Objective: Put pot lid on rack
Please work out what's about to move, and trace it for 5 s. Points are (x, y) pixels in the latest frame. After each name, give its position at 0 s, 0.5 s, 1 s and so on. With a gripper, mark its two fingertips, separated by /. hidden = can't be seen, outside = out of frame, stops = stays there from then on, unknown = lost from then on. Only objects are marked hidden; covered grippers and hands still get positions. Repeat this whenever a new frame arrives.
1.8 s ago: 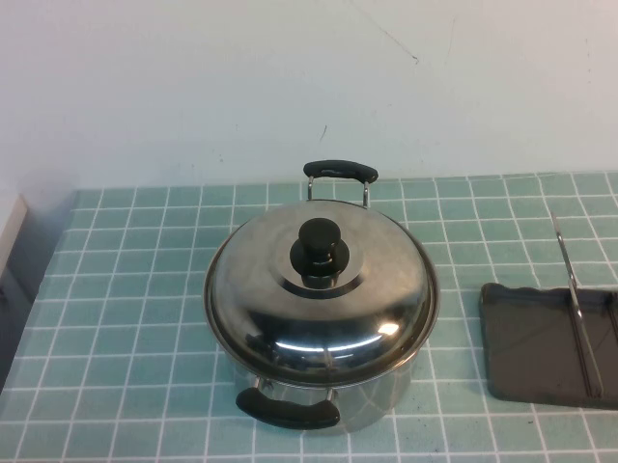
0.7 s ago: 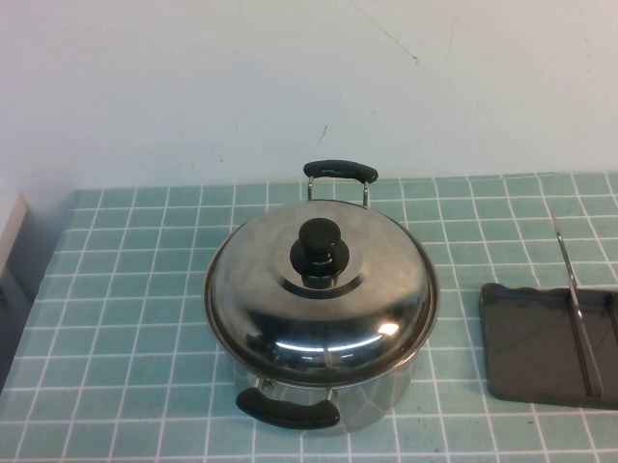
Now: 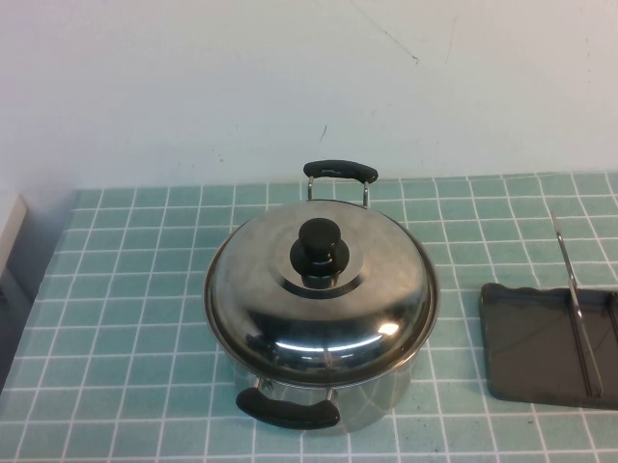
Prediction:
steel pot lid with black knob: (321, 290) (321, 290) (321, 290) (321, 290) (321, 290) (321, 289) (322, 288) (379, 281) (421, 255) (440, 229) (471, 227)
robot's left gripper: outside outside outside outside (179, 190)/(236, 214) (309, 209)/(358, 234) (327, 217)/(354, 230) (349, 166)/(374, 170) (369, 150)/(391, 153) (396, 126)/(417, 132) (408, 135)/(429, 145)
robot's right gripper: outside outside outside outside outside outside outside outside outside outside (574, 199)/(573, 227)

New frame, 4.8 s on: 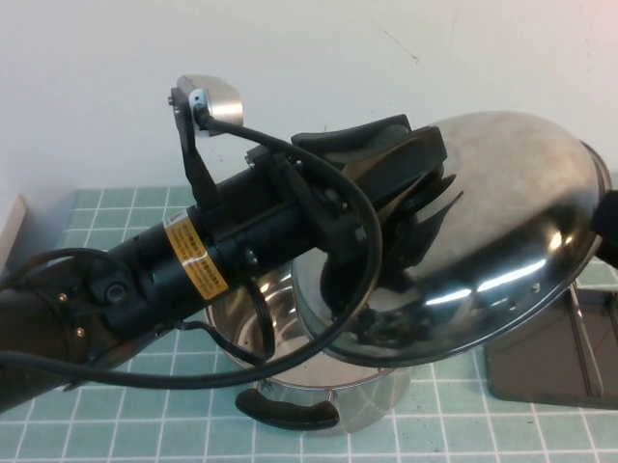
steel pot lid with black knob: (452, 238) (501, 211) (550, 184) (593, 176) (608, 237) (607, 260) (612, 276) (611, 280) stops
robot's left gripper: (404, 129)/(425, 137) (429, 165)/(454, 175) (415, 180)/(459, 207) (246, 153)/(248, 154) (226, 153)/(226, 153) (210, 162)/(211, 163) (184, 160)/(184, 160) outside outside outside outside
robot's right gripper: (606, 217)/(604, 243) (534, 171)/(537, 194) (495, 178)/(498, 178) outside (584, 229)/(596, 227) (572, 226)/(598, 224) outside outside outside outside outside

